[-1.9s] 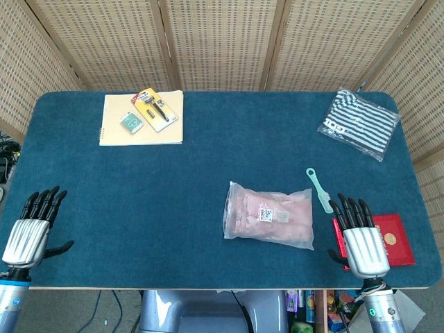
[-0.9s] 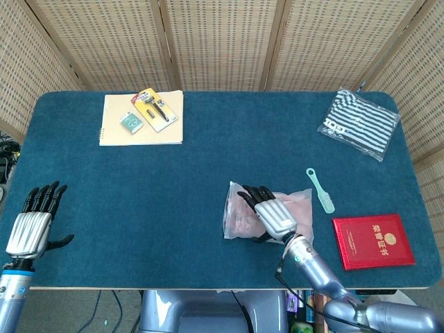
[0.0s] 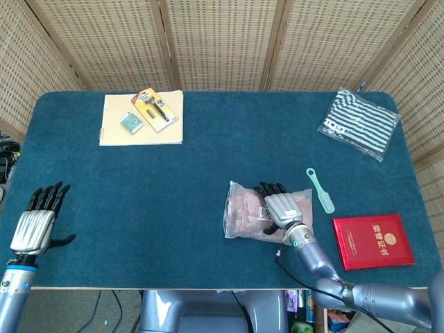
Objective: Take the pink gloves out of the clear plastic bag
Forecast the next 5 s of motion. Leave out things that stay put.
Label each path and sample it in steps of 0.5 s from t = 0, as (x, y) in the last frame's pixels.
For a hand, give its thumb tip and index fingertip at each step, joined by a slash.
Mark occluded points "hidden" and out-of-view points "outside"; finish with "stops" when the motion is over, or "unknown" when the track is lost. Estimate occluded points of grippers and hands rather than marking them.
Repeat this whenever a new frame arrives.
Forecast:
clear plastic bag: (268, 216) (267, 216) (251, 215) (221, 201) (206, 195) (200, 194) (196, 192) (196, 192) (200, 190) (206, 188) (211, 183)
pink floral fabric gloves: (271, 216) (270, 216) (253, 215) (221, 201) (207, 195) (201, 194) (196, 192) (197, 192) (201, 190) (207, 188) (210, 183)
left robot hand: (76, 235)/(70, 186) (77, 237)/(73, 187) (89, 232)/(88, 183) (128, 207)/(133, 176) (155, 200)/(163, 175) (159, 200)/(171, 174) (162, 197)/(177, 171) (162, 193)/(179, 170) (165, 189)/(180, 168) (173, 186)/(185, 163) (179, 179)/(189, 157)
right robot hand: (264, 232)/(254, 188) (266, 236)/(255, 194) (248, 227)/(243, 198) (219, 212)/(210, 188) (204, 207)/(194, 184) (199, 206)/(188, 182) (192, 204)/(182, 180) (193, 204)/(183, 180) (197, 204)/(188, 180) (228, 204)/(213, 169) (250, 200)/(230, 185)

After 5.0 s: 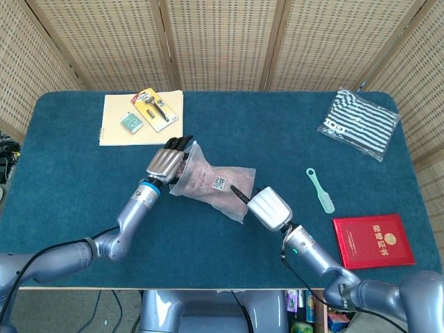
clear plastic bag: (212, 183) (212, 181) (209, 180) (209, 180) (210, 179) (209, 180) (209, 180) (208, 180) (207, 180) (208, 178) (229, 170)
pink floral fabric gloves: (210, 182) (210, 180) (207, 180) (207, 180) (207, 179) (207, 180) (207, 181) (207, 181) (206, 181) (202, 178) (160, 156)
left robot hand: (179, 179)/(189, 157) (181, 178)/(192, 155) (178, 179)/(189, 155) (179, 180)/(190, 155) (179, 180)/(190, 155) (178, 180)/(191, 157) (177, 180)/(191, 157) (177, 180)/(190, 157) (175, 180)/(189, 157) (171, 177)/(184, 154) (128, 147)/(131, 127)
right robot hand: (251, 200)/(231, 187) (230, 217)/(212, 223) (230, 212)/(213, 219) (227, 209)/(211, 216) (222, 203)/(206, 209) (220, 203)/(207, 210) (219, 203)/(210, 211) (219, 203)/(212, 211) (219, 203)/(212, 211) (224, 200)/(216, 209) (257, 188)/(250, 197)

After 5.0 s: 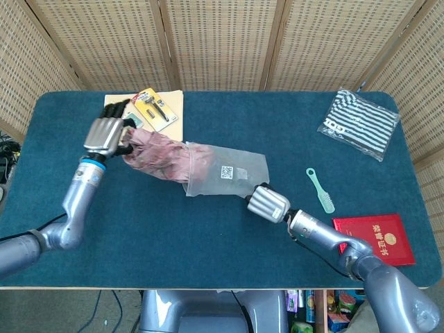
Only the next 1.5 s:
clear plastic bag: (226, 171) (266, 163) stops
pink floral fabric gloves: (166, 157) (71, 146) (94, 161) (94, 161)
left robot hand: (132, 148)/(135, 127) (74, 142)/(74, 129) (84, 170)/(70, 119) (65, 210)/(47, 159)
right robot hand: (255, 188)/(248, 198) (289, 183)/(280, 191) (294, 201)/(282, 178) (329, 230)/(323, 187)

